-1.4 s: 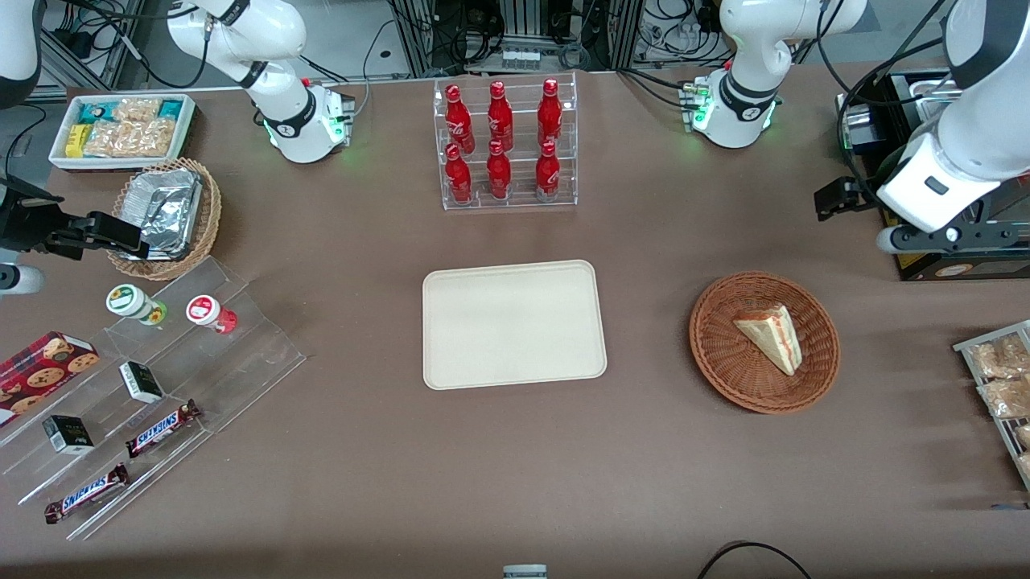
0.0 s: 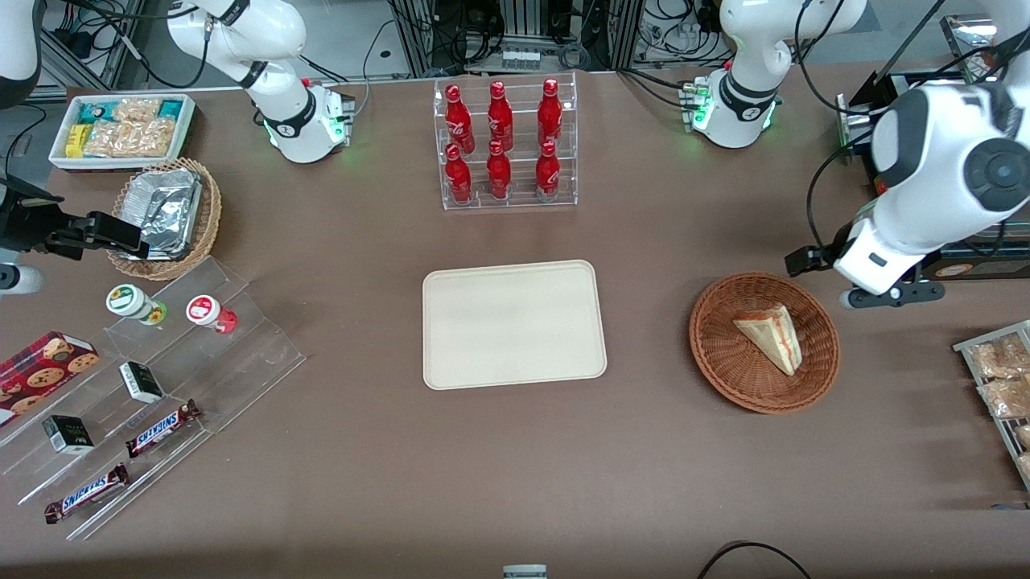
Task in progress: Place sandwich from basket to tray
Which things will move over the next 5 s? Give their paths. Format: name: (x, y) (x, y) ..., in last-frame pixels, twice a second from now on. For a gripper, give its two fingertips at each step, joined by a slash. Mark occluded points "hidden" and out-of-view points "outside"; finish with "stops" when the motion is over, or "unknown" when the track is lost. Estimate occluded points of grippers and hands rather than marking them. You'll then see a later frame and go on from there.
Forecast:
triangular sandwich: (772, 336) (772, 336) (772, 336) (772, 336) (773, 336) (773, 336) (757, 333) (668, 331) (591, 327) (550, 325) (535, 325)
gripper: (794, 271)/(846, 265) (779, 294)/(825, 281) (771, 324)/(806, 298) (766, 331)/(799, 304) (760, 336)/(789, 311) (770, 323)/(780, 314) (757, 319)/(764, 316) (673, 312)/(681, 311) (586, 303)/(594, 303) (538, 302)/(546, 301) (530, 306)/(538, 305)

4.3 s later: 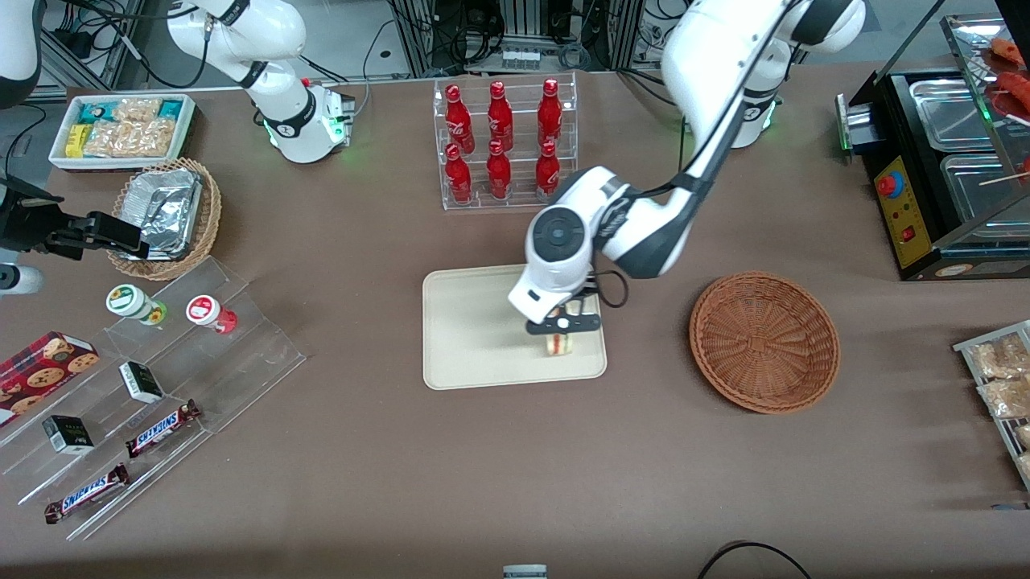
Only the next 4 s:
triangular sandwich: (557, 325) (542, 325) (532, 325) stops
gripper: (555, 301)/(563, 300) (532, 306)/(539, 305) (529, 307)/(536, 306) (514, 312)/(540, 308) (521, 313)/(568, 304) (622, 338)/(675, 329) (708, 319)/(765, 317) (788, 278)/(848, 277) (839, 234)/(902, 231)

